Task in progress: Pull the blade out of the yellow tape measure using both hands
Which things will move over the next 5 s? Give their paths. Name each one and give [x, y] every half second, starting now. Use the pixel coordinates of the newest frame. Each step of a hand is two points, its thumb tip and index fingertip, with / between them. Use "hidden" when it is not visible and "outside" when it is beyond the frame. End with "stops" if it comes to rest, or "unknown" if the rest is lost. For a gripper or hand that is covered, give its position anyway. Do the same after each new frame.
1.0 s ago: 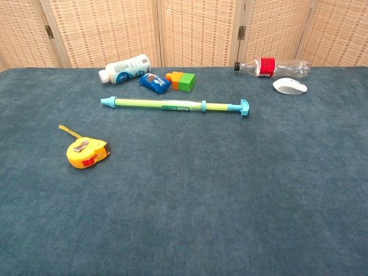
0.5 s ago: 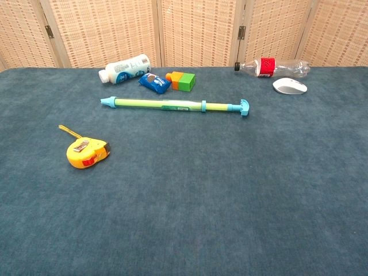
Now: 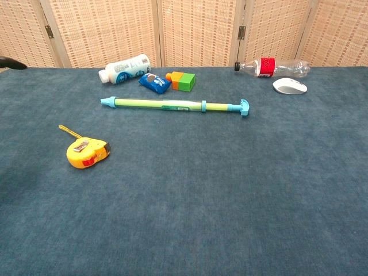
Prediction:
yellow tape measure: [87, 152] [87, 152] [87, 152] [89, 151] [87, 148] [90, 130] [99, 103] [120, 79] [135, 81] [138, 83] [143, 83]
left robot hand: [0, 112]/[26, 67] [47, 139]/[79, 99] [68, 159]/[96, 128] [81, 162]/[105, 139] [81, 159]/[102, 137] [84, 141]/[104, 116] [90, 116]/[112, 86] [110, 93]/[135, 57] [128, 94]/[149, 60] [131, 95]/[152, 61] [136, 97]/[156, 62]
right robot hand: outside outside outside outside outside outside [321, 76]/[342, 70] [231, 68]/[244, 62] [200, 81]/[186, 65] [191, 85]/[175, 62] [185, 91]/[171, 70]

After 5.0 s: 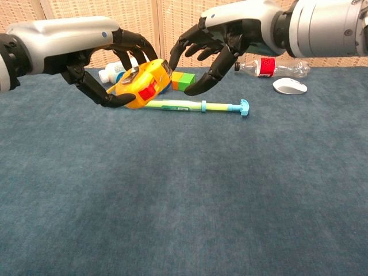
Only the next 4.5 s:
yellow tape measure: [143, 83] [145, 86] [147, 88] [144, 90] [145, 94] [145, 96] [140, 98] [122, 103] [102, 109] [91, 113]
left robot hand: [136, 97]/[156, 62] [138, 100]/[159, 65] [135, 102]/[157, 67] [132, 105]/[153, 71] [133, 108]/[154, 74] [133, 111]/[154, 76] [127, 113]/[148, 79] [108, 119]/[128, 88] [87, 124]/[106, 96] [76, 128]/[95, 100]
right robot hand: [185, 91]/[171, 70] [180, 93]/[169, 70] [181, 93]/[171, 72] [184, 93]/[184, 77] [180, 89]/[182, 76] [177, 85]/[180, 76] [181, 80]/[186, 73] [199, 70]/[206, 61] [216, 56]/[225, 47] outside

